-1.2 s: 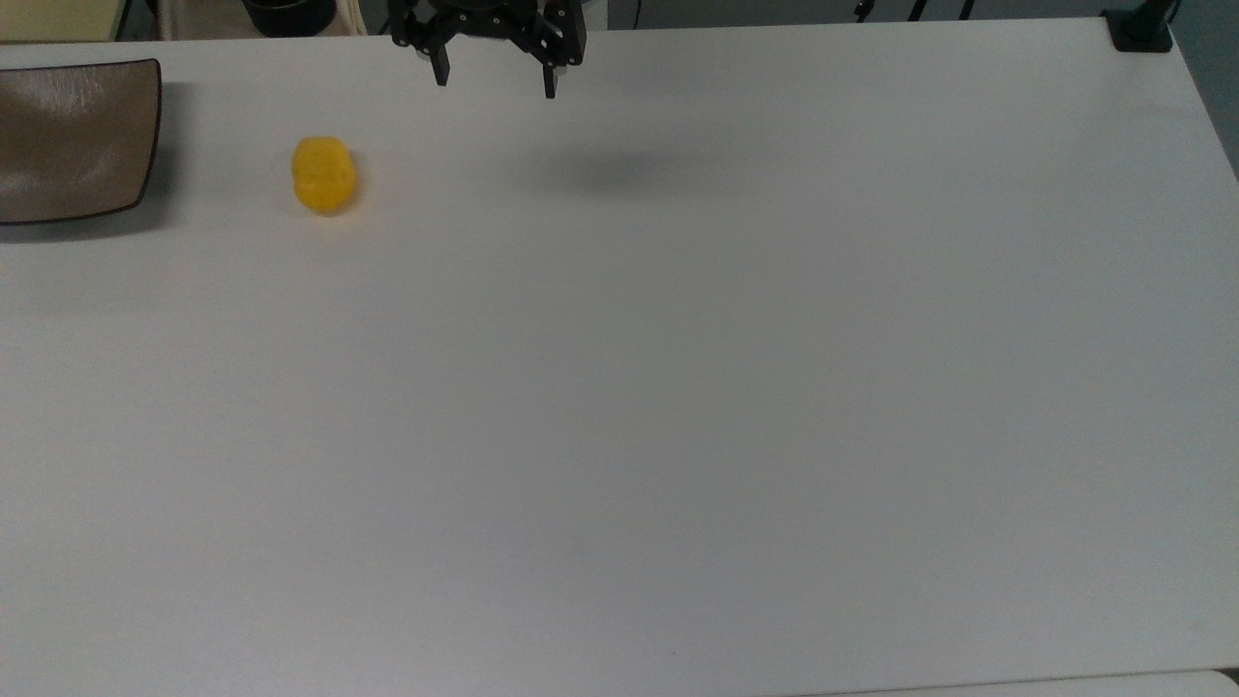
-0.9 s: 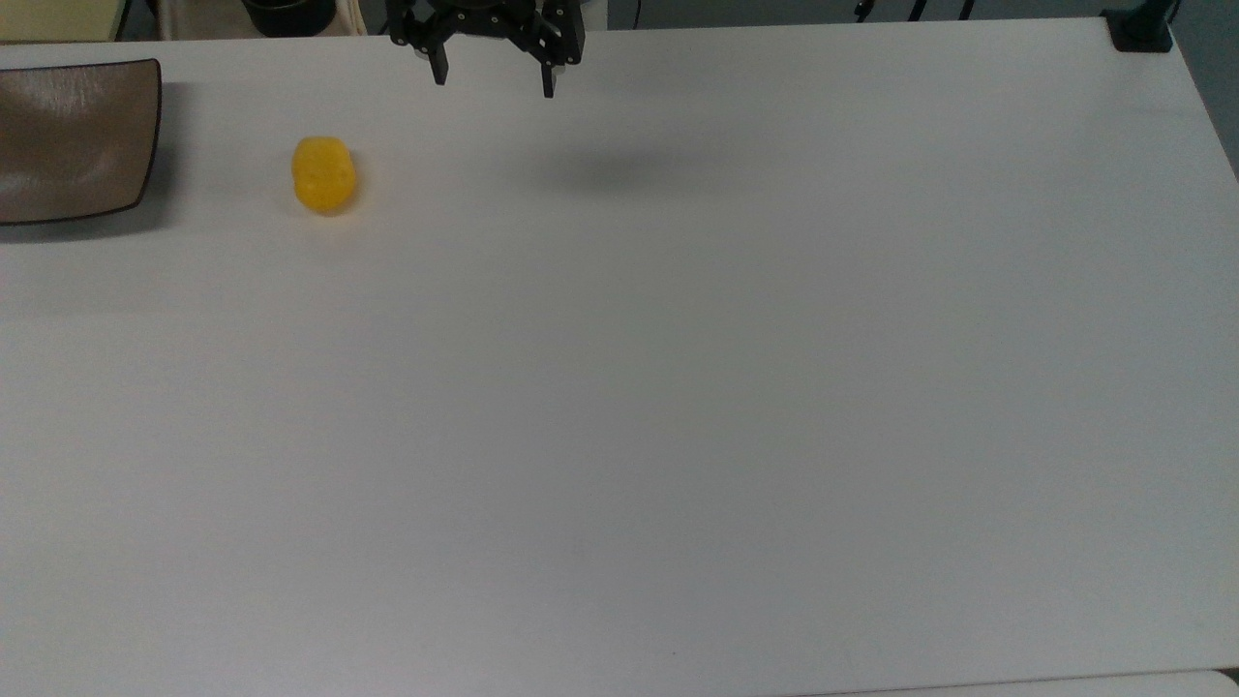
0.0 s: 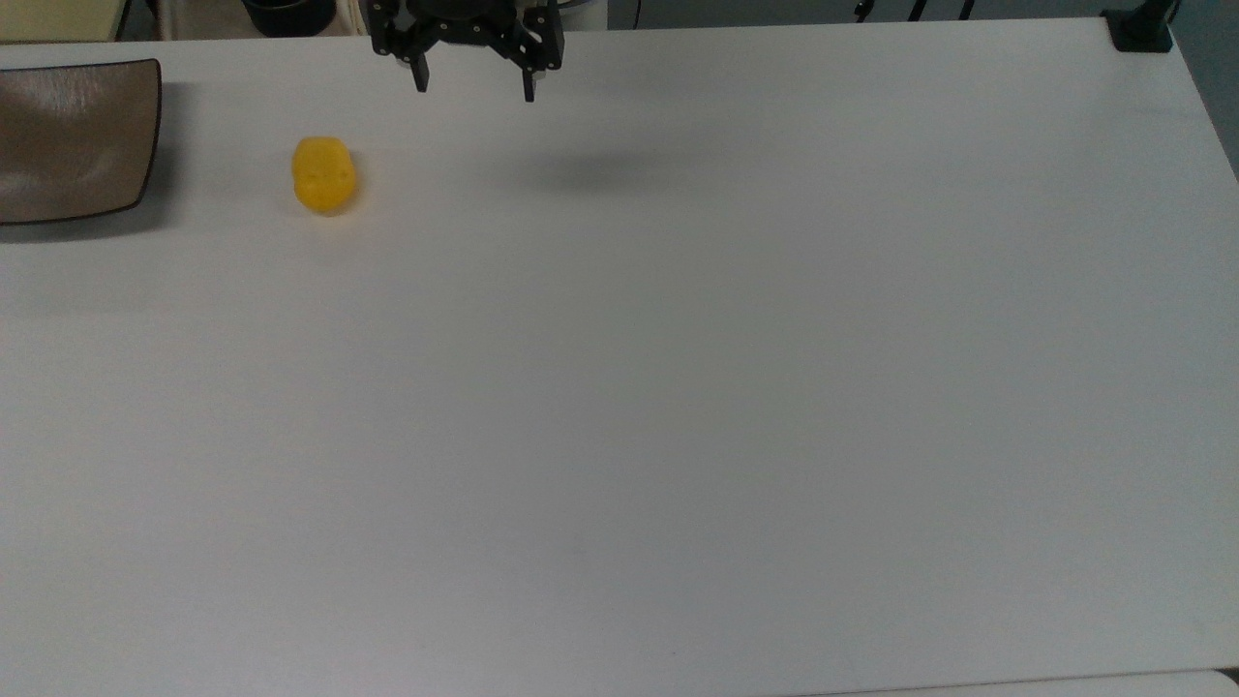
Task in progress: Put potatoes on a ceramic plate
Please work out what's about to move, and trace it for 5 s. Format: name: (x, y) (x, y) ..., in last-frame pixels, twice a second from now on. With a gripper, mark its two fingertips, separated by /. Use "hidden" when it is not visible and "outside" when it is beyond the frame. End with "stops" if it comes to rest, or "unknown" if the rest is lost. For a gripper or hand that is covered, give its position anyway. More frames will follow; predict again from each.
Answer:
yellow potato: (323, 174) (323, 174) (323, 174) (323, 174) (323, 174) (323, 174) (320, 178) (273, 172) (191, 156) (104, 140) (12, 128)
gripper: (427, 89)/(522, 94) (350, 113)/(442, 125) (277, 106)/(366, 111) (273, 138)/(356, 143) (283, 151)/(363, 155) (283, 157)/(361, 160) (296, 169)/(352, 171) (267, 168)/(326, 171) (148, 155)/(210, 170) (89, 137)/(152, 158) (76, 131)/(161, 160)

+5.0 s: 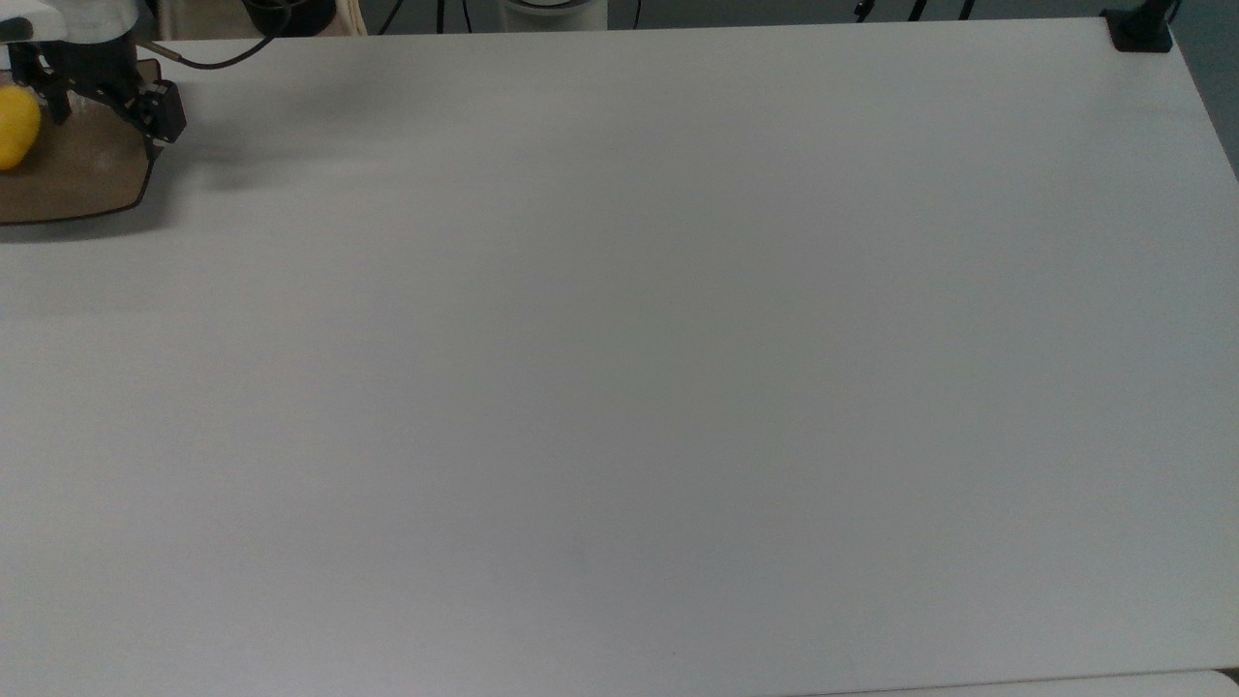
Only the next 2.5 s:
yellow potato: (8, 128) (71, 127) (75, 133) (66, 139) stops
gripper: (76, 131)/(161, 160) (90, 131)/(174, 159) (201, 115)/(282, 130) (305, 84)/(391, 90) (424, 75)/(519, 72) (466, 77)/(563, 81)

